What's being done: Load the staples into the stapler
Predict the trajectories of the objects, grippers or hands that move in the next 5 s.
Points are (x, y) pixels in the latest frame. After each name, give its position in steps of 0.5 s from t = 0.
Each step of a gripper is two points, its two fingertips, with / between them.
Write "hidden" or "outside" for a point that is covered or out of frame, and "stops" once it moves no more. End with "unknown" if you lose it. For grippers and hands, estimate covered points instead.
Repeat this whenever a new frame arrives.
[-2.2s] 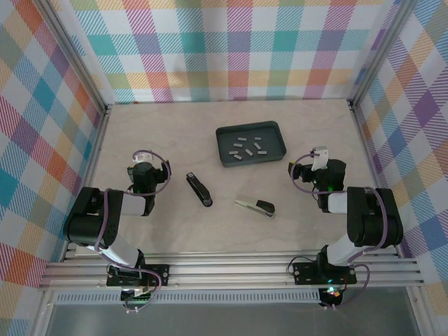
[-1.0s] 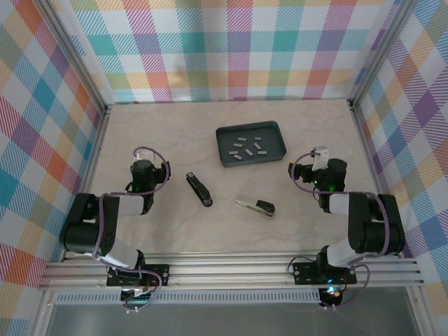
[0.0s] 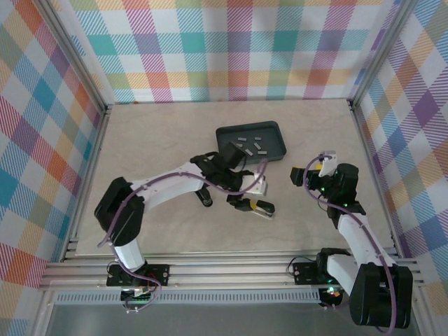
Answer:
beige and black stapler: (256, 207) (256, 207) (256, 208) (256, 208) (255, 209) (253, 207) (232, 186) (233, 186) (233, 186) (232, 186) (230, 184)
robot's left gripper: (259, 190)/(255, 207) (271, 202)/(265, 215) (271, 204)/(266, 215) (271, 204)/(267, 214) (270, 207)/(267, 214) (265, 202)/(263, 208) (244, 180)/(243, 187) (243, 179)/(242, 186) (244, 178)/(243, 185) (243, 178)/(242, 185) (231, 172)/(230, 179)
robot's right gripper: (293, 167)/(314, 166) (293, 169)/(314, 167) (293, 169)/(314, 168) (294, 169)/(314, 168) (294, 169)/(315, 167) (289, 171)/(307, 168) (271, 179)/(281, 168) (253, 196)/(257, 181) (244, 193)/(246, 183) (243, 190)/(244, 182) (246, 193)/(248, 185)

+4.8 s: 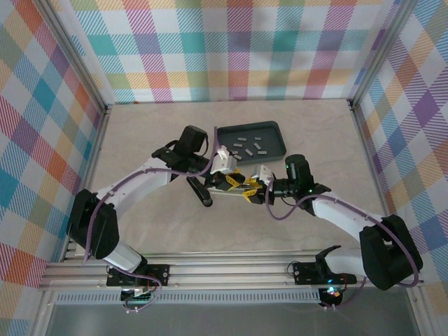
beige and black stapler: (231, 186) (230, 181) (233, 171) (240, 171) (274, 196) (300, 216) (300, 216) (300, 216) (297, 214) (283, 203) (267, 196)
robot's left gripper: (239, 176)/(238, 183) (215, 165)/(215, 172) (205, 152)/(207, 157) (197, 150)/(197, 150) (213, 157)/(215, 160) (217, 170)/(220, 175) (219, 176)/(221, 182) (219, 176)/(221, 182) (219, 177)/(222, 183) (226, 183)/(228, 190) (250, 188)/(251, 199)
robot's right gripper: (244, 193)/(245, 185) (254, 192)/(256, 184) (265, 182)/(267, 175) (268, 179)/(270, 173) (266, 178)/(266, 178) (272, 182)/(277, 174) (288, 219)/(288, 206) (289, 220)/(286, 206) (287, 216)/(286, 211) (273, 203)/(273, 197) (258, 196)/(257, 189)

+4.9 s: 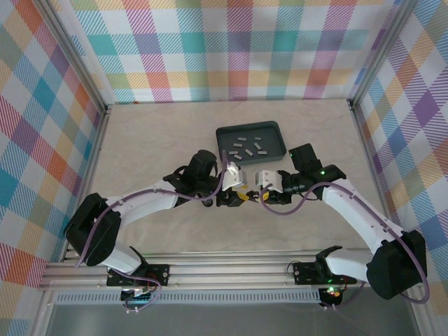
beige and black stapler: (268, 196) (263, 194) (258, 192) (255, 187) (253, 182) (254, 178) (259, 172) (260, 170) (260, 169) (254, 172) (246, 178)
robot's left gripper: (247, 188)/(248, 199) (254, 190)/(254, 196) (244, 187)/(244, 192) (232, 188)/(233, 193) (227, 188)/(229, 192) (226, 188)/(227, 191) (228, 189)/(231, 196) (243, 169)/(246, 181) (260, 170)/(260, 183) (260, 177)/(260, 182) (243, 183)/(243, 188)
robot's right gripper: (260, 197)/(259, 190) (256, 194)/(255, 187) (261, 186)/(262, 178) (264, 178)/(265, 171) (270, 168)/(270, 161) (272, 162)/(273, 155) (276, 155)/(278, 148) (277, 154)/(279, 146) (276, 153)/(278, 146) (275, 156)/(277, 148) (272, 167)/(275, 160)

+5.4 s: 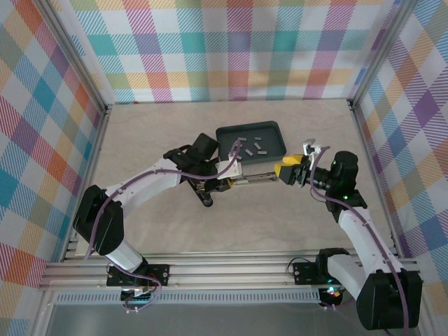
beige and black stapler: (239, 182) (253, 186) (263, 194) (264, 196) (259, 195) stops
robot's left gripper: (229, 180)/(230, 185) (248, 183)/(248, 188) (259, 192)/(259, 196) (258, 194)/(258, 198) (253, 192)/(253, 197) (250, 185)/(250, 196) (233, 175)/(229, 188) (205, 186)/(196, 198) (210, 187)/(200, 197) (209, 193)/(202, 200) (210, 188)/(206, 194)
robot's right gripper: (275, 166)/(283, 159) (296, 152)/(305, 157) (311, 157)/(320, 166) (307, 159)/(315, 168) (305, 159)/(313, 167) (305, 159)/(313, 166) (293, 159)/(301, 165) (287, 159)/(295, 163) (287, 159)/(295, 162) (287, 159)/(296, 161) (283, 163)/(292, 165)

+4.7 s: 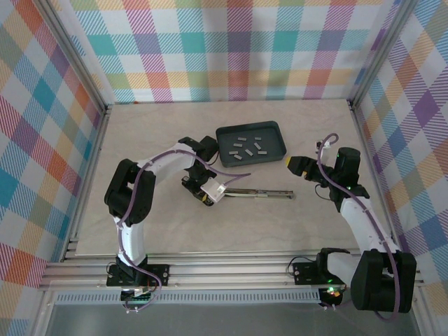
black stapler: (199, 190) (202, 187) (213, 199) (216, 200) (216, 199) (218, 196) (222, 198) (224, 203) (225, 206) (223, 206) (219, 206)
robot's left gripper: (209, 194)/(204, 199) (213, 183)/(210, 190) (219, 189)/(218, 196) (223, 189)/(222, 196) (223, 188)/(222, 195) (217, 181)/(217, 188) (204, 181)/(205, 187) (202, 187)/(204, 194) (202, 196)/(204, 202) (196, 199)/(198, 205) (187, 204)/(188, 209)
robot's right gripper: (287, 160)/(296, 162) (271, 168)/(279, 166) (240, 198)/(242, 181) (226, 205)/(226, 188) (222, 200)/(222, 190) (227, 198)/(228, 190) (241, 200)/(242, 192) (245, 203)/(246, 194) (244, 206)/(245, 198) stops

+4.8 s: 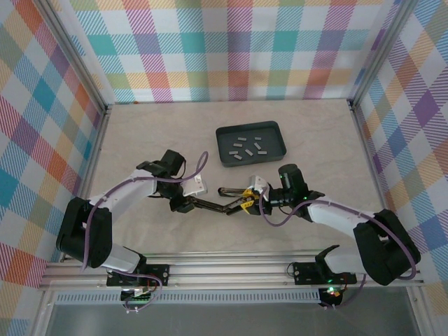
black stapler: (221, 206) (215, 206) (210, 206) (211, 206) (212, 207) (214, 208) (216, 207) (217, 207) (218, 208) (220, 209) (222, 211)
robot's left gripper: (189, 202)/(191, 207) (179, 207)/(181, 213) (175, 208)/(177, 213) (175, 207)/(177, 212) (176, 209)/(178, 214) (177, 209)/(179, 214) (178, 208)/(180, 213) (179, 206)/(180, 211) (180, 206)/(181, 211) (182, 206)/(183, 212) (184, 204)/(186, 213)
robot's right gripper: (241, 206)/(243, 197) (236, 206)/(237, 197) (232, 206)/(231, 197) (237, 207)/(237, 199) (239, 209)/(239, 200) (243, 210)/(243, 202) (247, 211)/(247, 203) (249, 214)/(249, 205) (250, 216)/(250, 208) (251, 217)/(252, 209) (255, 222)/(255, 212)

